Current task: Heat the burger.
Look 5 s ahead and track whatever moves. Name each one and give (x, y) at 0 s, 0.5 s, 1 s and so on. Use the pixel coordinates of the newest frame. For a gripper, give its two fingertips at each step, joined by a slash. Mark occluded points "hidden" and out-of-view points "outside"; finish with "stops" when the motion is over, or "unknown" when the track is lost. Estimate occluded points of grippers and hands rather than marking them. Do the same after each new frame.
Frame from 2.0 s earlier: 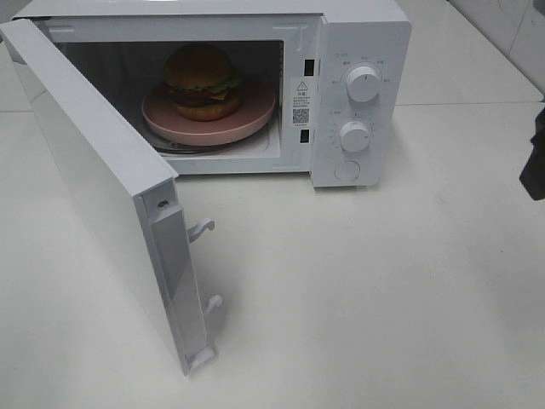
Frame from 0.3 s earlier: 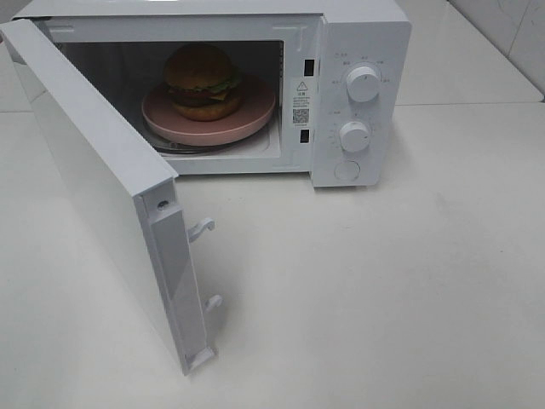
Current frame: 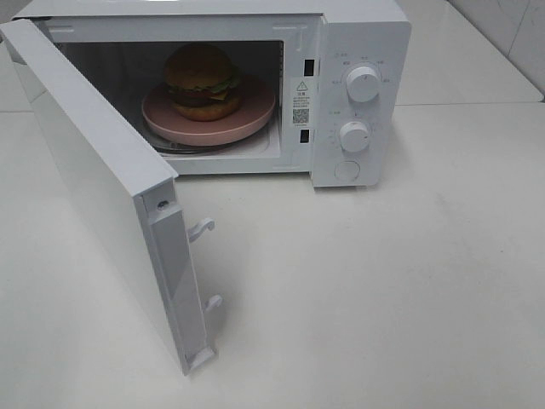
white microwave door: (117, 181) (117, 181) (117, 181) (117, 181) (117, 181) (117, 181) (117, 181) (117, 181) (130, 170) (156, 147) (173, 117)

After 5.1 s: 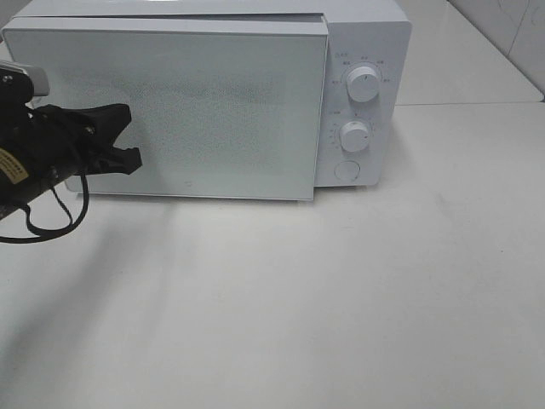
left gripper: (125, 108)/(129, 115) (174, 107)/(177, 114) (238, 105)/(241, 111) (278, 95)/(282, 102) (299, 101)/(303, 107) (218, 121)/(225, 127) (111, 144)/(123, 151) (26, 163)/(41, 170) outside outside outside

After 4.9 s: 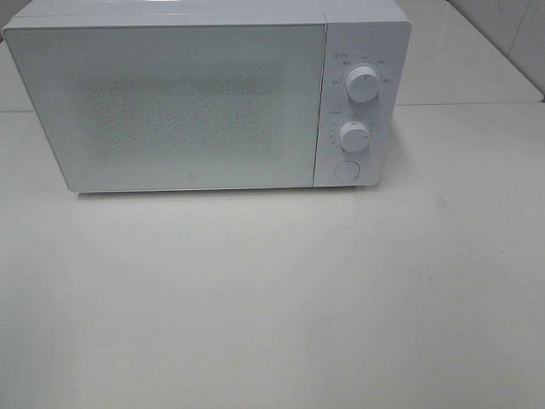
right gripper: outside outside outside outside outside outside outside outside (516, 61)/(541, 57) (497, 63)/(539, 62) (447, 103)/(513, 109)

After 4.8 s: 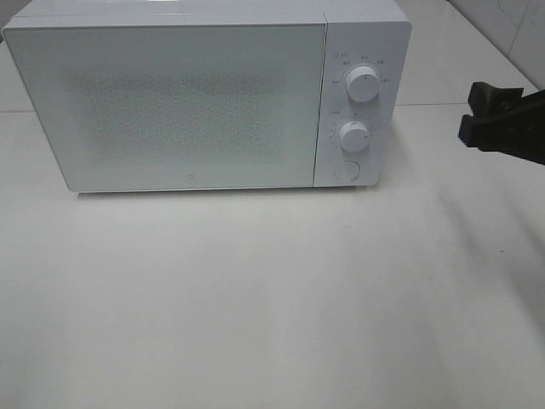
right gripper: (477, 88)/(538, 94) (403, 127)/(474, 131) (372, 133)/(444, 136) (344, 136)/(416, 137) (322, 138)/(394, 138) (319, 135)/(390, 135) (319, 134)/(388, 135) (324, 132)/(385, 133) (338, 132)/(370, 136) (343, 125)/(365, 144) (351, 122)/(355, 149)

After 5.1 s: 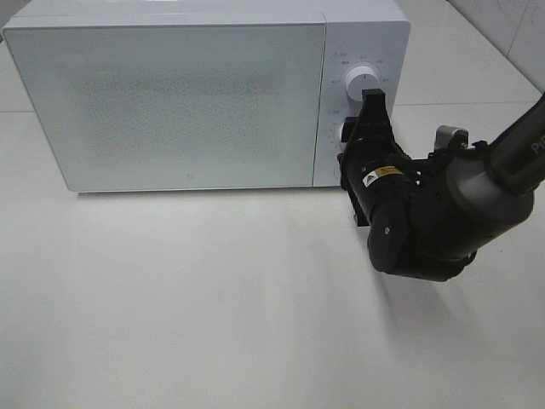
right gripper: (353, 122)/(353, 149) (354, 122)/(350, 149) (355, 122)/(349, 149) (354, 122)/(348, 149) (340, 104)/(340, 146) (322, 82)/(329, 143) (303, 75)/(333, 118) (299, 116)/(368, 95) (351, 164)/(419, 112) (445, 169)/(513, 107) outside

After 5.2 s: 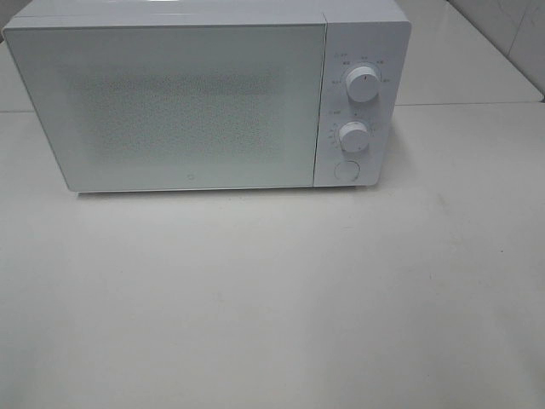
right gripper: outside outside outside outside outside outside outside (503, 127)/(501, 133) (466, 143)/(464, 149) (406, 168)/(404, 175) (366, 178)/(365, 185)

